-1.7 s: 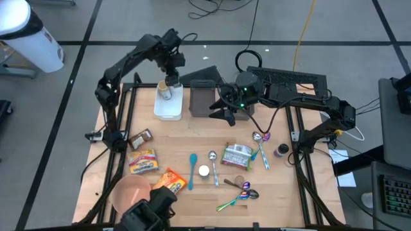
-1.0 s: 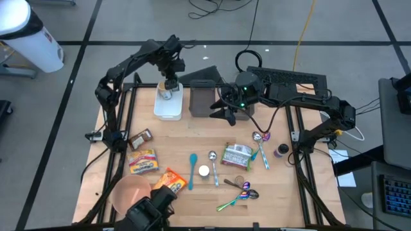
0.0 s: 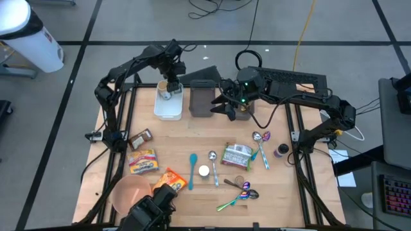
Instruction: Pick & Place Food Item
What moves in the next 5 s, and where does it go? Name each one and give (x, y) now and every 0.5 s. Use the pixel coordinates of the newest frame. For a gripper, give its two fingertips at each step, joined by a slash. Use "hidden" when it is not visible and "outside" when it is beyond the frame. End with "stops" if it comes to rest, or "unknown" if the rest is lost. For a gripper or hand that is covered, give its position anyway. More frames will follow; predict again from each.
robot's left gripper: (177, 81)/(178, 87) (177, 80)/(178, 87) (176, 80)/(178, 87) (175, 85)/(177, 91) (176, 85)/(178, 90) (175, 83)/(178, 90) (175, 83)/(179, 90) (176, 81)/(179, 88) (187, 73)/(190, 78) (181, 65)/(182, 74) (163, 81)/(164, 90)

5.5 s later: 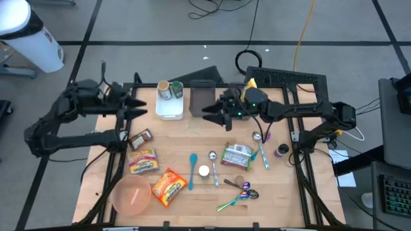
teal plastic spoon: (192, 169) (192, 169) (192, 169) (192, 169) (192, 169) (192, 169) (192, 169) (192, 169) (192, 168) (191, 160) (192, 137)
robot's left gripper: (149, 104)/(150, 111) (174, 121)/(173, 127) (187, 147)/(187, 152) (186, 163)/(190, 166) (187, 166)/(193, 168) (190, 167)/(197, 169) (192, 166)/(197, 167) (192, 165)/(194, 165) (193, 164)/(194, 164) (194, 160)/(195, 160) (191, 126)/(191, 126)
robot's right gripper: (203, 116)/(202, 110) (203, 122)/(201, 116) (203, 124)/(201, 118) (215, 135)/(212, 127) (237, 144)/(232, 134) (237, 144)/(233, 134) (237, 143)/(233, 134) (236, 143)/(232, 133) (236, 143)/(232, 133) (236, 143)/(232, 133) (235, 139)/(232, 129)

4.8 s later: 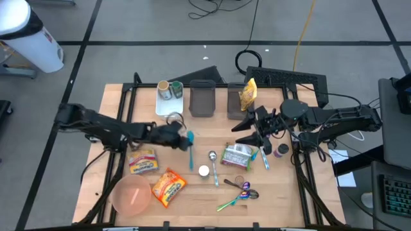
teal plastic spoon: (191, 148) (193, 121) (201, 106) (214, 111) stops
robot's left gripper: (193, 143)/(193, 143) (189, 110)/(189, 110) (205, 103)/(205, 103) (218, 112)/(218, 112) (217, 112)/(217, 113) (217, 113)/(217, 114) (217, 113)/(217, 113) (218, 112)/(217, 113) (218, 112)/(218, 113) (218, 110)/(218, 114) (218, 106)/(218, 113)
robot's right gripper: (236, 141)/(232, 131) (230, 133)/(229, 122) (219, 133)/(218, 123) (224, 130)/(219, 122) (221, 134)/(214, 127) (218, 134)/(212, 128) (216, 132)/(214, 130) (215, 132)/(214, 131) stops

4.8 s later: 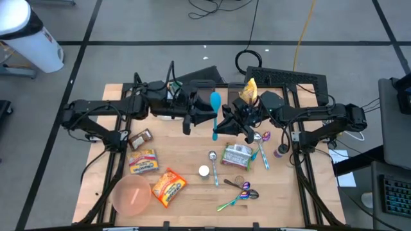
teal plastic spoon: (215, 113) (216, 107) (219, 109) (219, 109) (226, 90) (231, 95) (236, 99) (237, 101) (235, 105) (235, 98) (236, 97)
robot's left gripper: (218, 108)/(218, 114) (218, 105)/(218, 113) (218, 103)/(217, 111) (217, 98)/(215, 105) (217, 97)/(215, 103) (214, 89)/(216, 89) (221, 99)/(224, 93) (227, 104)/(229, 98) (226, 96)/(228, 90) (227, 107)/(229, 100) (227, 108)/(229, 102)
robot's right gripper: (215, 131)/(214, 131) (214, 125)/(214, 125) (220, 131)/(219, 130) (217, 127)/(217, 127) (225, 105)/(225, 105) (235, 103)/(235, 103) (245, 98)/(245, 98) (247, 92)/(247, 92) (245, 97)/(245, 97) (246, 90)/(246, 90) (246, 88)/(246, 88)

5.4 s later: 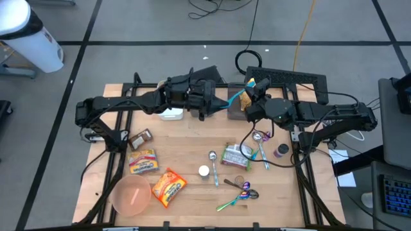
teal plastic spoon: (236, 97) (236, 96) (236, 96) (236, 89) (231, 96) (222, 106) (216, 108) (216, 113) (217, 119) (220, 118) (223, 117)
robot's left gripper: (228, 106)/(229, 104) (228, 106)/(228, 105) (228, 106)/(228, 105) (227, 101)/(227, 100) (222, 105)/(222, 105) (210, 111)/(211, 111) (201, 109)/(202, 110) (192, 114)/(192, 114) (202, 115)/(203, 116) (206, 113)/(206, 114) (208, 112)/(209, 113)
robot's right gripper: (246, 88)/(246, 88) (246, 88)/(245, 88) (241, 94)/(241, 91) (246, 97)/(248, 91) (253, 104)/(256, 95) (248, 115)/(250, 106) (237, 114)/(237, 107) (224, 111)/(223, 105) (218, 116)/(217, 111) (214, 116)/(214, 111) (212, 117)/(212, 112)

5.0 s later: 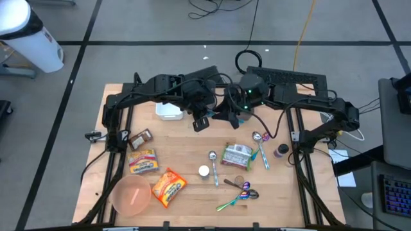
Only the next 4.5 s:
teal plastic spoon: (223, 117) (223, 117) (223, 116) (223, 116) (228, 102) (241, 77) (240, 74) (236, 79) (241, 74) (238, 74)
robot's left gripper: (208, 112)/(209, 113) (208, 111)/(209, 113) (208, 111)/(209, 112) (208, 111)/(210, 116) (209, 90)/(213, 98) (216, 79)/(220, 88) (233, 73)/(237, 83) (237, 76)/(240, 85) (237, 80)/(239, 90) (241, 81)/(243, 91)
robot's right gripper: (212, 117)/(212, 112) (213, 116)/(213, 114) (213, 115)/(213, 115) (213, 117)/(213, 116) (221, 104)/(221, 103) (238, 71)/(238, 70) (234, 73)/(234, 72) (232, 72)/(232, 72) (240, 68)/(239, 68) (234, 69)/(234, 69)

